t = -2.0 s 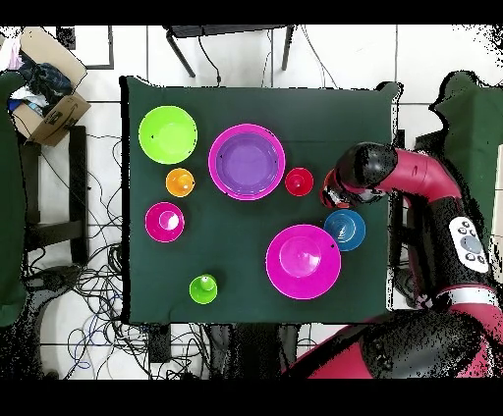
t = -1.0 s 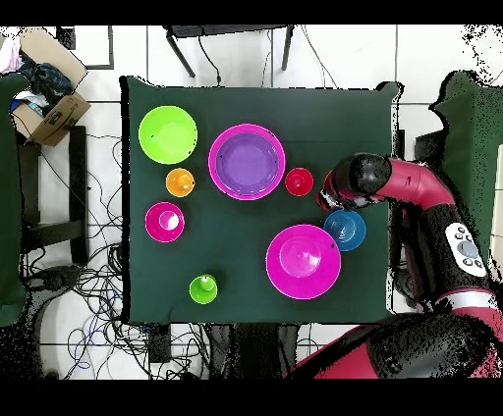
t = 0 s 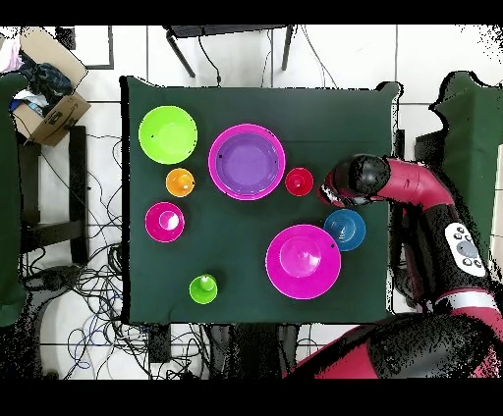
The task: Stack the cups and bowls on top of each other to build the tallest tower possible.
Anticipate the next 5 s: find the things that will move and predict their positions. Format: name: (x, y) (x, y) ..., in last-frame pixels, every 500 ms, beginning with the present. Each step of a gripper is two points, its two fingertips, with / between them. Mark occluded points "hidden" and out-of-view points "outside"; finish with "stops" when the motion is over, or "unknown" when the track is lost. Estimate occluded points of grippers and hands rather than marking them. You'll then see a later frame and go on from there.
small red-orange bowl: (344, 184) (346, 177) (345, 163) (324, 155) (285, 148) (270, 159) (271, 170) (268, 176) (260, 179) (248, 180) (249, 181)
gripper: (323, 193)/(333, 185) (332, 184)/(333, 183) (335, 181)/(335, 181) (310, 174)/(310, 174) (262, 162)/(262, 162) (249, 168)/(249, 168) (250, 178)/(250, 178) (247, 183)/(247, 183) (239, 187)/(239, 187) (229, 191)/(229, 191) (230, 184)/(230, 184)

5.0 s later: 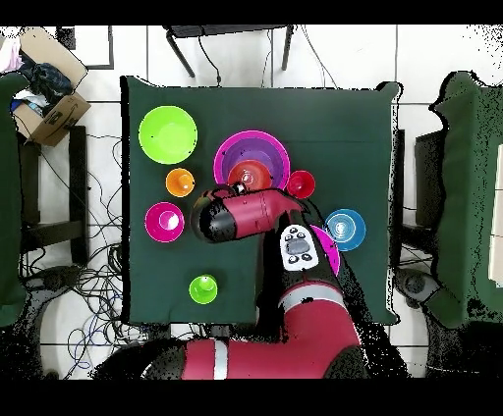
gripper: (230, 184)/(230, 184) (233, 181)/(233, 181) (230, 178)/(244, 174) (225, 180)/(240, 177) (202, 183)/(218, 181) (200, 179)/(215, 180) (213, 180)/(228, 182) (208, 182)/(223, 185) (187, 183)/(202, 186) (181, 179)/(196, 183) (195, 178)/(209, 182)

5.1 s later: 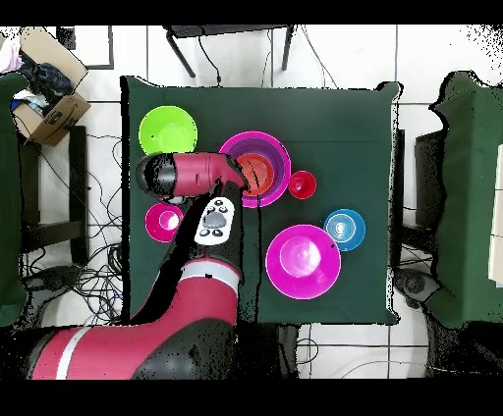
gripper: (196, 178)/(209, 183) (195, 176)/(208, 180) (192, 175)/(206, 180) (187, 168)/(201, 173) (179, 158)/(194, 162) (174, 146)/(190, 151) (181, 140)/(197, 146) (183, 144)/(199, 150) (183, 137)/(198, 142) (183, 128)/(198, 133) (191, 126)/(205, 132)

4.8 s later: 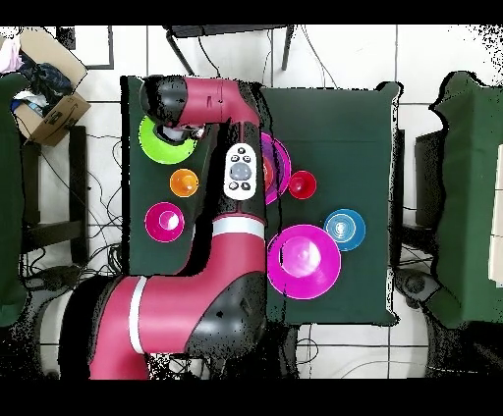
gripper: (186, 128)/(200, 133) (193, 126)/(207, 131) (189, 126)/(203, 131) (184, 129)/(198, 134) (192, 135)/(206, 141) (199, 134)/(213, 141) (195, 132)/(209, 139) (186, 139)/(199, 146) (184, 143)/(197, 150) (186, 146)/(199, 152) (187, 147)/(200, 153)

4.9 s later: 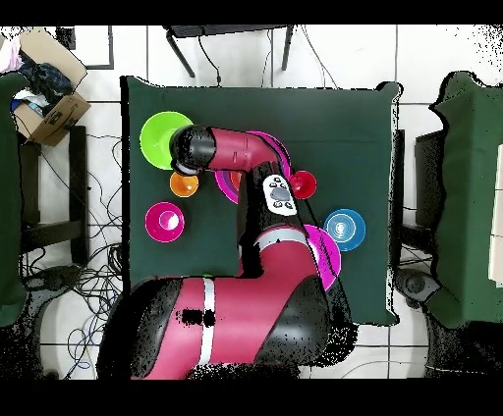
lime green bowl: (169, 140) (169, 140) (169, 140) (168, 140) (166, 139) (170, 138) (176, 135) (180, 136) (188, 145) (202, 161) (217, 177)
gripper: (187, 147)/(200, 153) (187, 148)/(200, 154) (187, 146)/(200, 152) (193, 145)/(193, 145) (191, 146)/(191, 146) (194, 150)/(194, 150) (202, 149)/(202, 149) (202, 153)/(202, 153) (212, 165)/(212, 165) (228, 176)/(228, 176) (243, 189)/(243, 189)

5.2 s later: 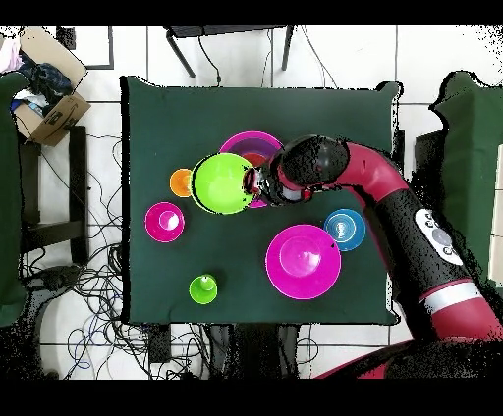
lime green bowl: (223, 183) (240, 178) (252, 168) (258, 164) (258, 166) (262, 168) (258, 177) (250, 182) (247, 176) stops
gripper: (252, 190)/(252, 190) (273, 177)/(273, 177) (286, 165)/(286, 165) (284, 167)/(284, 167) (284, 167)/(284, 167) (286, 170)/(286, 170) (281, 180)/(281, 180) (271, 181)/(271, 181) (267, 175)/(267, 175) stops

